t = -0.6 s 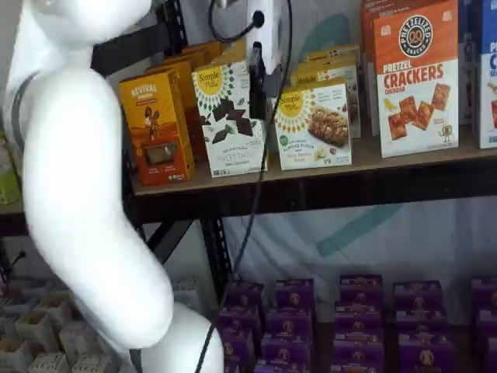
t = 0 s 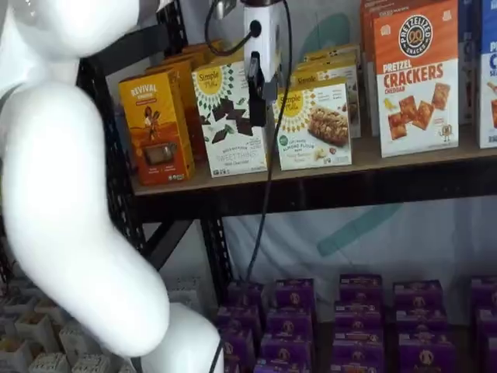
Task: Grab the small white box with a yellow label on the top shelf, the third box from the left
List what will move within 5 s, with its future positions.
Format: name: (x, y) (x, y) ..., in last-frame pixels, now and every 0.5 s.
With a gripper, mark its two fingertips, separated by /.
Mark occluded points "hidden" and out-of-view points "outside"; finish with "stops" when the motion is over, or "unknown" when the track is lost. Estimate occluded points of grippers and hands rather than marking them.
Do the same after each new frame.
white and yellow almond flour bars box: (312, 125) (312, 125) (312, 125) (312, 125) (312, 125) (312, 125) (312, 125) (312, 125) (310, 125) (308, 125) (298, 130)
gripper: (259, 124)/(270, 99) (276, 107)/(284, 73) (289, 107)/(295, 77) (296, 110)/(302, 84) (298, 119)/(304, 98) (300, 120)/(306, 100) (302, 118)/(306, 103) (302, 116)/(306, 103) (303, 115)/(305, 106) (299, 113)/(302, 105) (289, 115)/(293, 106)

